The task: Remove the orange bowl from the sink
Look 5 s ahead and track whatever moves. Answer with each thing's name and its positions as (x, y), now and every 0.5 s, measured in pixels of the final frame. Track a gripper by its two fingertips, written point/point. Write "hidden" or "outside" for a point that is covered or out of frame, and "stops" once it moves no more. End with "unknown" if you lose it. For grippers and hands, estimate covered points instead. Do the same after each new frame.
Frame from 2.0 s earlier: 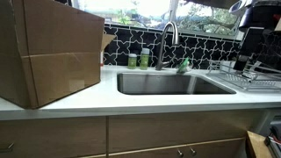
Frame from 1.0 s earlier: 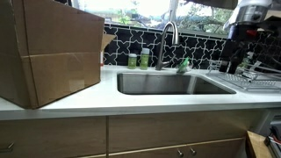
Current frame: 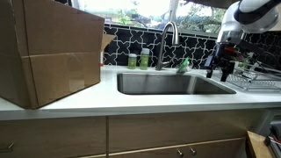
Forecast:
gripper: (222, 82)/(209, 79) (211, 89)/(197, 85) (199, 97)/(185, 94) (195, 105)/(181, 104) (194, 106)/(180, 105) (190, 108)/(178, 107) (187, 113)/(175, 112) (185, 115)/(174, 115) (184, 118)/(175, 118) stops

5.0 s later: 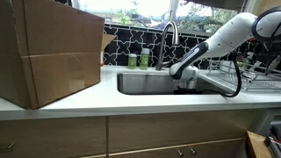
orange bowl: hidden hidden hidden hidden hidden hidden hidden (190, 93) (196, 86) (205, 87) (211, 90)
gripper: (184, 117)/(176, 117) (186, 118)/(176, 118) (187, 118)/(175, 118) (186, 118)/(175, 118) (184, 118)/(176, 119) (184, 114)/(176, 114) (190, 105)/(181, 104) (195, 93)/(186, 91) (202, 86)/(192, 82) (212, 88)/(201, 84) (218, 93)/(206, 88)

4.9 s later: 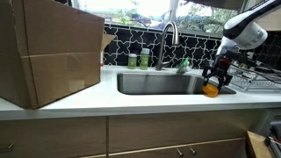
gripper: (217, 92)/(206, 87) (218, 94)/(206, 89) (218, 94)/(205, 89) (218, 94)/(205, 90) (220, 95)/(203, 89) (219, 93)/(203, 87) (222, 89)/(207, 84) (223, 84)/(212, 79) (217, 86)/(208, 80) (214, 86)/(207, 81) (211, 89)/(211, 84)

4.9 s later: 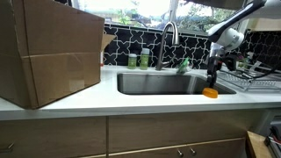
orange bowl: (210, 93) (210, 93) (210, 93) (210, 93) (210, 93) (210, 93) (211, 92) (211, 92) (211, 89) (211, 85) (217, 80)
gripper: (212, 88)/(209, 83) (211, 91)/(215, 84) (211, 93)/(216, 85) (210, 95)/(215, 85) (208, 95)/(214, 85) (207, 97)/(212, 86) (208, 96)/(211, 88) (209, 94)/(211, 89) (213, 87)/(214, 85) (214, 82)/(214, 81) (219, 78)/(220, 77)

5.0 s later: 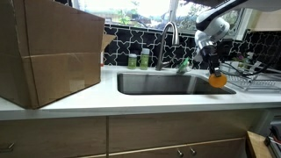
orange bowl: (217, 80) (217, 81) (220, 77) (222, 74) (218, 81) (216, 87) (213, 90) (211, 92) (210, 94) (208, 95) (208, 95)
gripper: (219, 78)/(220, 77) (218, 80)/(219, 79) (222, 77)/(222, 76) (222, 74)/(222, 74) (214, 85)/(214, 85) (212, 91)/(211, 91) (208, 94)/(207, 94) (205, 95)/(204, 95) (206, 96)/(205, 96) (207, 93)/(199, 97) (211, 79)/(200, 83)

